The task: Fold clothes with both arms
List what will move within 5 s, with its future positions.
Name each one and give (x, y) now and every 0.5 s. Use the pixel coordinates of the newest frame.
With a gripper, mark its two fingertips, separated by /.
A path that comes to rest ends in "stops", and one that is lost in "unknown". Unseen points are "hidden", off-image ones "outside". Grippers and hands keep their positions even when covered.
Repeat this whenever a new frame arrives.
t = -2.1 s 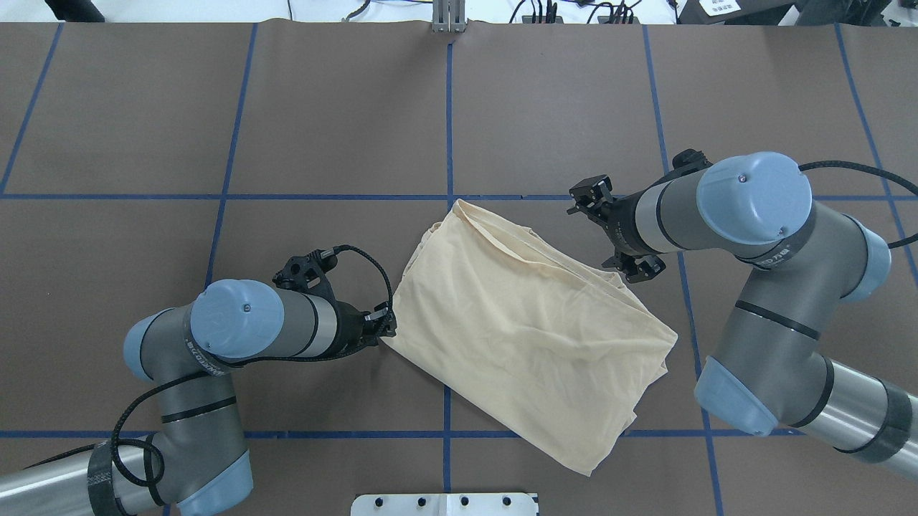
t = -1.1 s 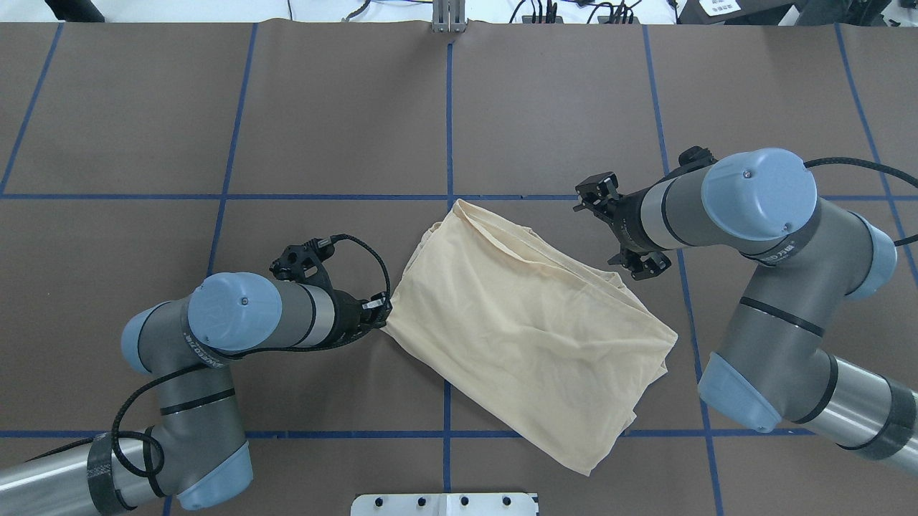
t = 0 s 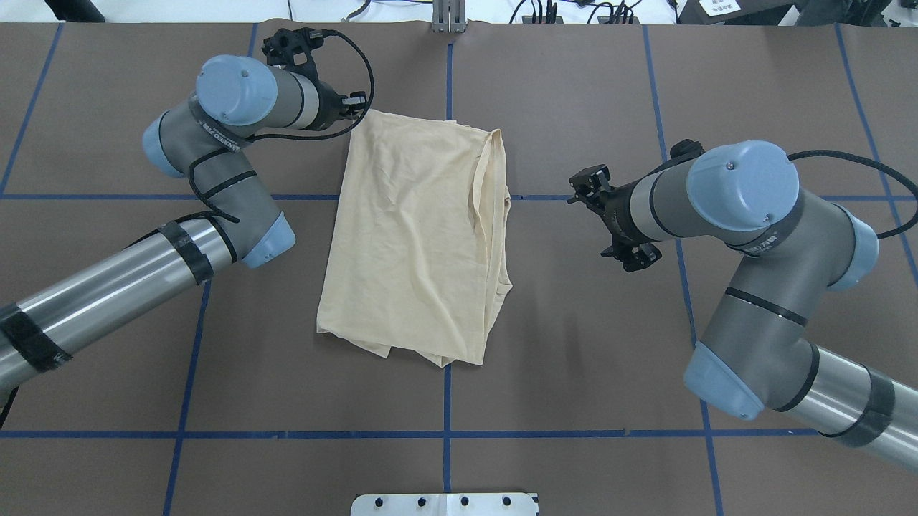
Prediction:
robot's left gripper: (354, 114)/(354, 114) (313, 107)/(341, 101) (297, 113)/(330, 106) stops
robot's right gripper: (571, 202)/(602, 250) (508, 247)/(538, 295) (475, 304)/(500, 353) (465, 302)/(486, 346) (462, 300)/(481, 341) (461, 299)/(480, 340) (471, 309)/(481, 329) (477, 319)/(478, 321) (473, 310)/(484, 330) stops

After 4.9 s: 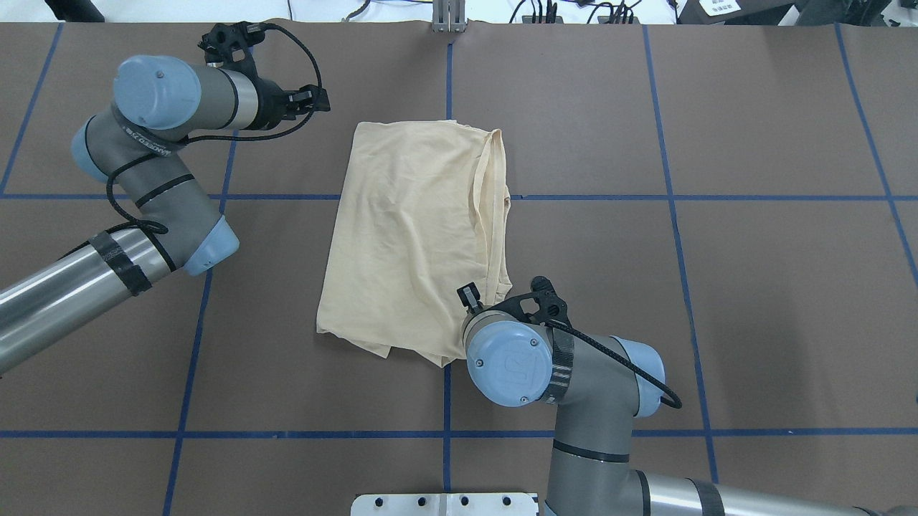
cream shirt: (417, 241) (417, 241) (417, 241) (420, 243) (426, 249) (432, 254) stops
robot's left gripper: (295, 114)/(327, 106) (295, 114)/(327, 106) (296, 114)/(326, 106) (291, 123)/(321, 113) (311, 202)/(337, 184) (328, 304)/(351, 286) (336, 352)/(359, 335) (327, 361)/(346, 347) (330, 363)/(345, 352) (340, 363)/(356, 352) (339, 363)/(355, 353)
robot's right gripper: (474, 310)/(485, 331) (475, 311)/(484, 329) (474, 319)/(474, 320) (485, 322)/(485, 323) (501, 335)/(502, 336) stops

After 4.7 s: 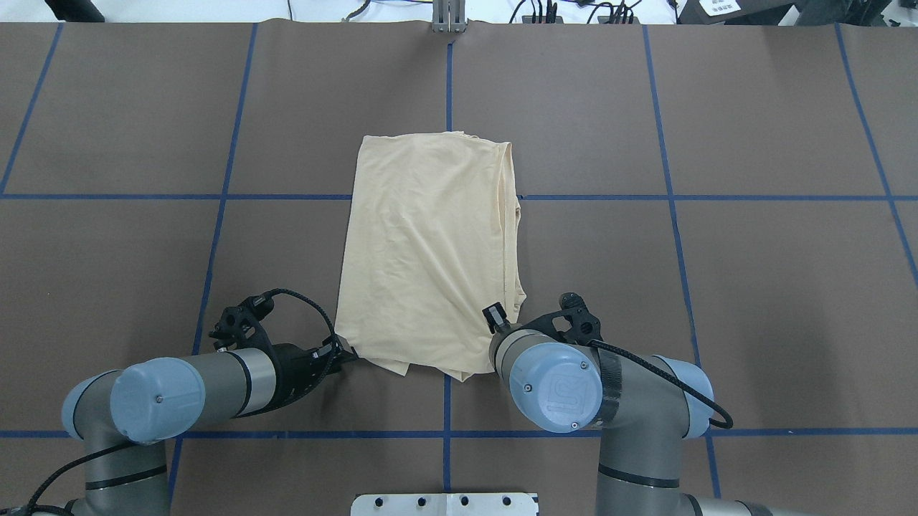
cream shirt: (432, 254) (432, 254) (432, 254) (432, 254) (432, 254) (432, 254) (432, 254) (432, 254) (435, 263) (430, 297) (427, 312)
robot's left gripper: (340, 363)/(356, 352) (339, 363)/(352, 354) (348, 355)/(348, 355) (346, 354)/(346, 354) (335, 359)/(349, 350) (330, 361)/(350, 347) (339, 356)/(350, 348) (347, 336)/(348, 335) (348, 346)/(349, 345) (357, 422)/(357, 421) (354, 396)/(355, 395)
robot's right gripper: (500, 337)/(500, 338) (499, 337)/(500, 338) (501, 335)/(501, 336) (502, 334)/(502, 335) (502, 333)/(503, 334) (502, 333)/(503, 334) (502, 333)/(503, 334) (501, 333)/(502, 334) (508, 333)/(509, 335) (518, 350)/(518, 352) (520, 341)/(520, 342)

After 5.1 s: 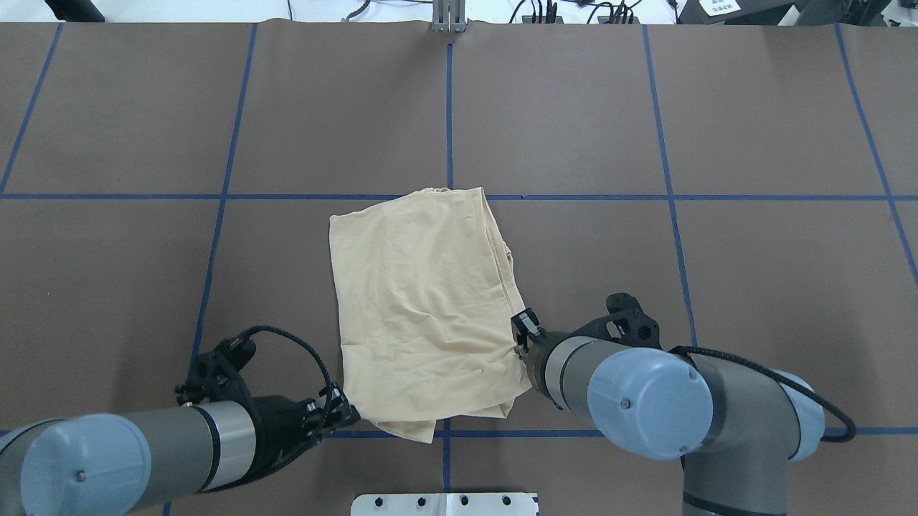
cream shirt: (427, 311) (424, 272) (420, 242) (416, 224) stops
robot's left gripper: (351, 355)/(352, 355) (346, 242)/(347, 241) (331, 192)/(332, 192) (291, 166)/(324, 145) (254, 142)/(298, 124) (119, 127)/(168, 134) outside outside outside outside outside
robot's right gripper: (514, 319)/(514, 321) (487, 233)/(488, 234) (478, 171)/(480, 173) (487, 91)/(514, 120) (555, 72)/(595, 103) (713, 66)/(765, 80) (914, 94)/outside outside outside outside outside

